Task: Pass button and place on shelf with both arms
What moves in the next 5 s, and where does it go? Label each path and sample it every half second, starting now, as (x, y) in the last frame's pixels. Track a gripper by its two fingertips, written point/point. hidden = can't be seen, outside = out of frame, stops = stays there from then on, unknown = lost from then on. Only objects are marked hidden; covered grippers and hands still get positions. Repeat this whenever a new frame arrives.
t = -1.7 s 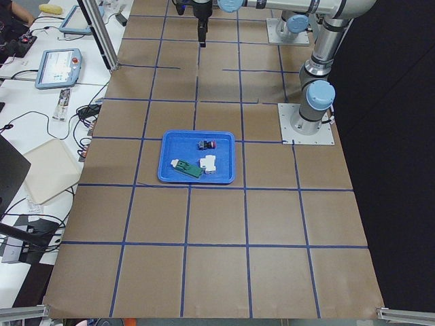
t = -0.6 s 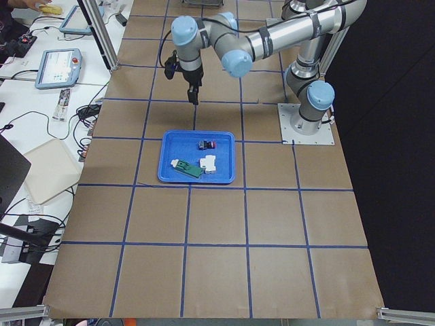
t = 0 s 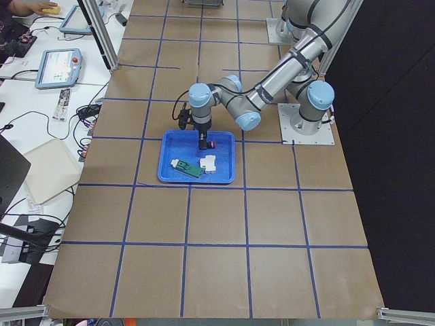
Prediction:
red and black push button: (207, 145) (207, 145) (207, 145) (204, 134) (199, 104) (194, 70) (190, 42) hidden hidden hidden hidden
robot's left gripper: (203, 146)/(205, 130) (209, 154)/(210, 139) (209, 152)/(210, 144) (206, 139)/(208, 133) (192, 99)/(196, 94) (186, 53)/(192, 51) (188, 42)/(194, 42) (194, 40)/(200, 41) (195, 36)/(201, 36) (196, 32)/(202, 32) (197, 30)/(203, 30)

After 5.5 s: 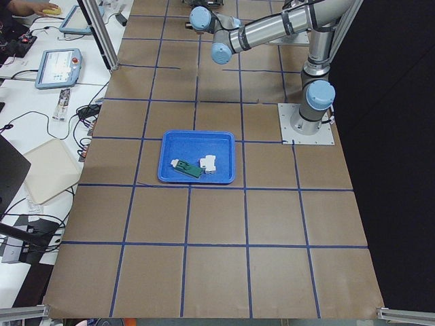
robot's left gripper: (197, 29)/(203, 29) (198, 28)/(204, 28) (198, 28)/(204, 28) (198, 28)/(204, 28) (198, 28)/(204, 28) (198, 28)/(204, 28) (195, 27)/(206, 27) (192, 26)/(210, 26) (193, 29)/(211, 26) (193, 24)/(211, 17) (192, 34)/(208, 25)
robot's right gripper: (215, 5)/(199, 3) (213, 11)/(196, 9) (211, 14)/(194, 12) (210, 21)/(193, 18) (209, 23)/(192, 20) (204, 25)/(196, 24) (204, 24)/(196, 23) (202, 23)/(194, 21) (198, 5)/(191, 3) outside outside

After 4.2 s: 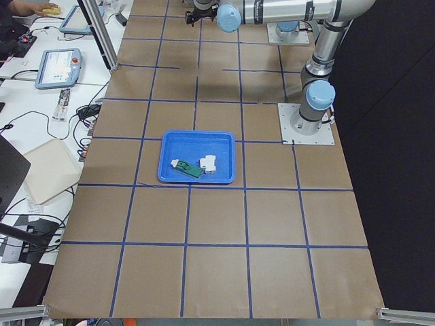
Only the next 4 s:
robot's left gripper: (193, 26)/(211, 21) (193, 27)/(211, 20) (191, 38)/(206, 28) (187, 46)/(195, 32) (192, 50)/(193, 35) (200, 53)/(198, 39) (201, 49)/(200, 35) stops

